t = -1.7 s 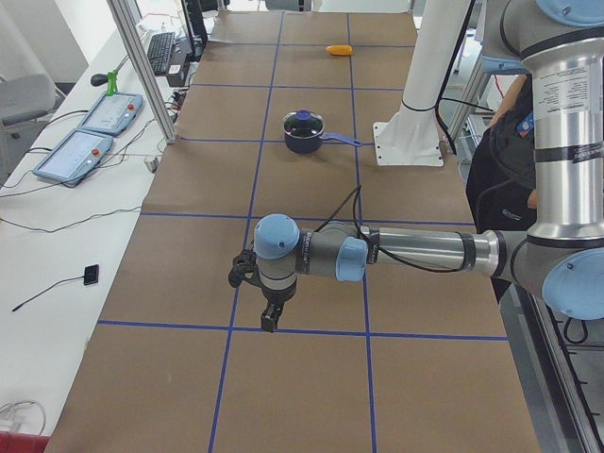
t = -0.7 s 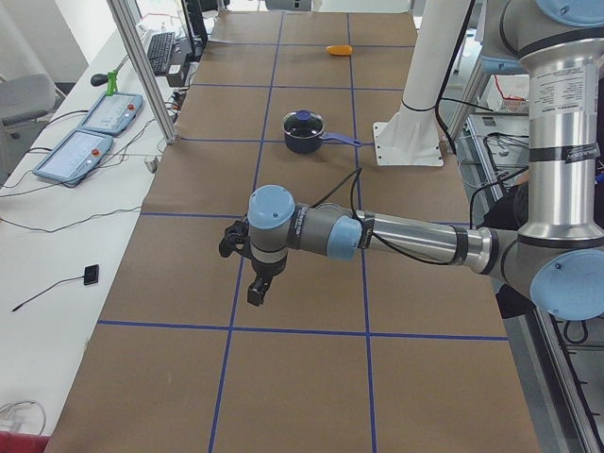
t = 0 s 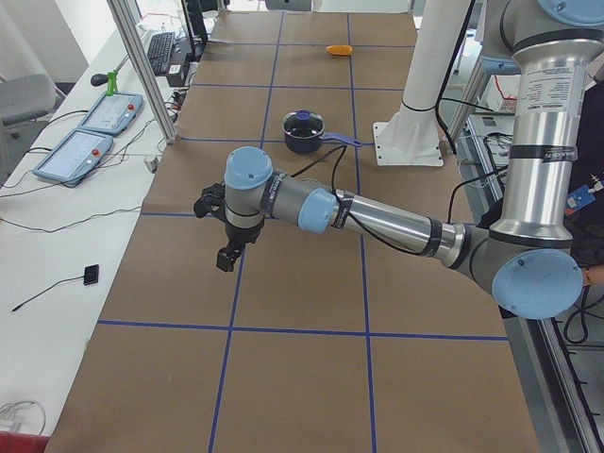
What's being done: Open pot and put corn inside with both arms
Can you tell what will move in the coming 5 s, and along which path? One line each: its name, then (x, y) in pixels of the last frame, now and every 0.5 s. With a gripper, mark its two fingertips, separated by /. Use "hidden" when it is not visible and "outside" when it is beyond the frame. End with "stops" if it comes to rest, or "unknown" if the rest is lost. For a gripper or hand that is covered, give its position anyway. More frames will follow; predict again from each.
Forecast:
glass pot lid with blue knob: (303, 123) (303, 123) (303, 123) (303, 123) (303, 123) (303, 123) (303, 123) (303, 123) (297, 124) (292, 135) (291, 199)
robot's left gripper: (223, 261)/(245, 237) (220, 220)/(239, 198) (241, 177)/(250, 155) (272, 142)/(275, 124) (294, 123)/(295, 108) (302, 123)/(303, 108) (303, 125)/(304, 112) (303, 122)/(304, 112) (295, 119)/(298, 108) (277, 154)/(285, 143) (280, 212)/(291, 200)
robot's right gripper: (283, 2)/outside (278, 4)/outside (278, 12)/(277, 4) (278, 13)/(278, 5) stops

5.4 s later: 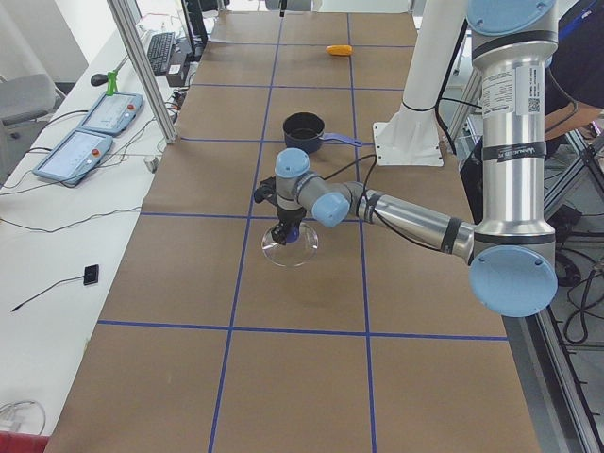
glass pot lid with blue knob: (290, 243) (289, 256) (289, 269) (289, 277) stops
yellow corn cob: (339, 50) (339, 50) (339, 50) (339, 50) (339, 50) (339, 50) (339, 50) (339, 50) (339, 50) (336, 52) (318, 59)
robot's left gripper: (283, 248)/(295, 234) (283, 272)/(295, 259) (282, 275)/(294, 262) (277, 271)/(294, 252) (253, 284)/(271, 260) (252, 316)/(270, 287) (256, 316)/(273, 285) (256, 310)/(273, 279) (255, 306)/(272, 275) stops
robot's right gripper: (280, 17)/(279, 9) (280, 17)/(279, 9) (280, 17)/(279, 9) (281, 18)/(280, 9) (289, 22)/(288, 14) (304, 33)/(303, 26) (323, 38)/(322, 30) (330, 49)/(329, 40) (333, 56)/(333, 47) (332, 56)/(331, 53) (312, 62)/(312, 59)

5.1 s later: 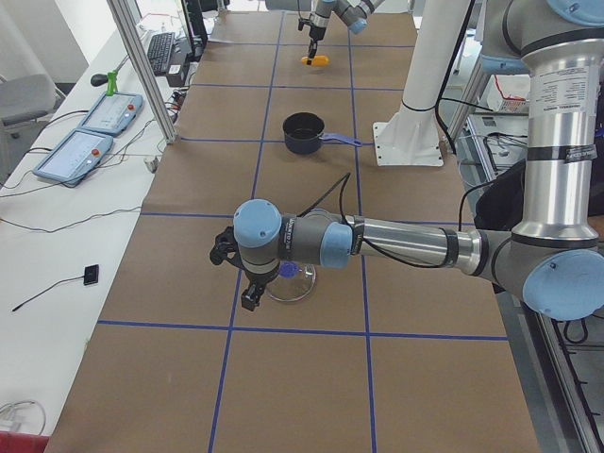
yellow corn cob: (315, 60) (301, 76) (289, 92) (294, 107) (299, 122) (303, 135) stops
robot's left gripper: (256, 303)/(273, 272) (269, 319)/(282, 286) (279, 336)/(288, 302) (280, 344)/(289, 309) (280, 344)/(289, 310) (283, 354)/(292, 319) (277, 348)/(288, 314) stops
robot's right gripper: (307, 64)/(307, 61) (280, 75)/(281, 72) (275, 95)/(277, 91) (283, 123)/(285, 119) (274, 121)/(280, 110) (248, 84)/(252, 73) (254, 44)/(253, 34) (287, 29)/(285, 21) (301, 23)/(299, 13) (306, 17)/(304, 8) (304, 16)/(302, 7)

